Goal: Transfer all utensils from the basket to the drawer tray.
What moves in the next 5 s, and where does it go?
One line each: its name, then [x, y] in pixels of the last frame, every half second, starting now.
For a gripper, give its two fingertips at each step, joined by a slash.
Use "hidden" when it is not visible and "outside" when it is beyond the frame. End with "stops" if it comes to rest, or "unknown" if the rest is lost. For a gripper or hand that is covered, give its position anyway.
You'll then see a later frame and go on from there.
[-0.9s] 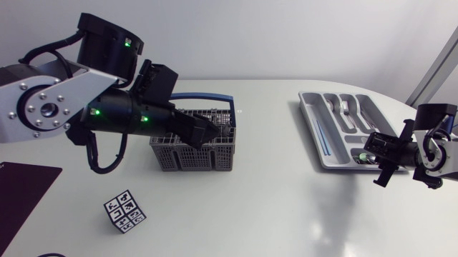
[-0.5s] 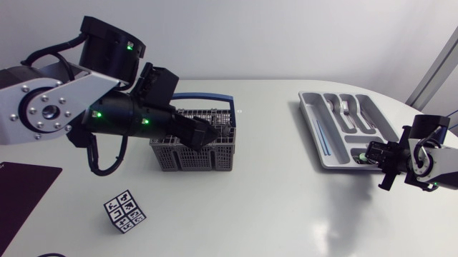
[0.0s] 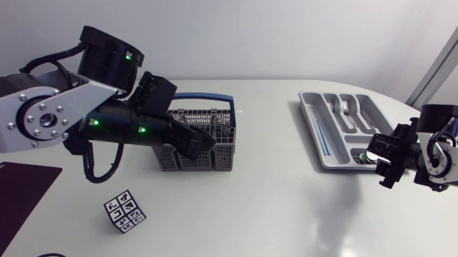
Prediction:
small metal spoon: [225, 141] [225, 141] [225, 141] [225, 141] [225, 141] [225, 137] [236, 123] [263, 102] [298, 108] [338, 133] [378, 158]
robot's left gripper: [190, 130]/[217, 144] [180, 138]/[205, 153] [172, 142]/[197, 157] [172, 139]/[196, 155] [173, 139]/[197, 156] [173, 142]/[197, 158] [172, 143]/[196, 159] [172, 140]/[196, 157] stops
robot's right gripper: [377, 162]/[387, 141] [299, 152]/[315, 133] [241, 138]/[258, 129] [224, 132]/[236, 127] [225, 130]/[227, 129] [224, 130]/[224, 130] [224, 117]/[224, 117] [243, 78]/[243, 78] [330, 100]/[330, 100] [380, 132]/[380, 132] [372, 152]/[379, 150]

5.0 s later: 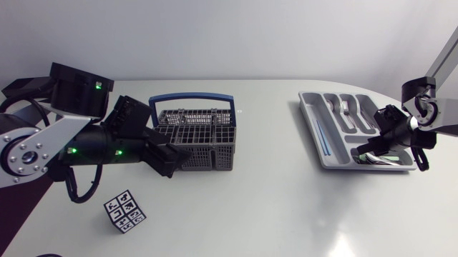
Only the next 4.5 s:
robot's left gripper: [170, 138]/[194, 155] [159, 139]/[184, 156] [128, 132]/[156, 145] [97, 134]/[129, 144] [76, 143]/[113, 152] [66, 155]/[104, 160] [58, 156]/[96, 158] stops
robot's right gripper: [372, 152]/[379, 150] [357, 135]/[386, 125] [356, 119]/[392, 106] [361, 124]/[403, 110] [373, 138]/[421, 128] [365, 152]/[410, 149] [360, 159]/[401, 159] stops

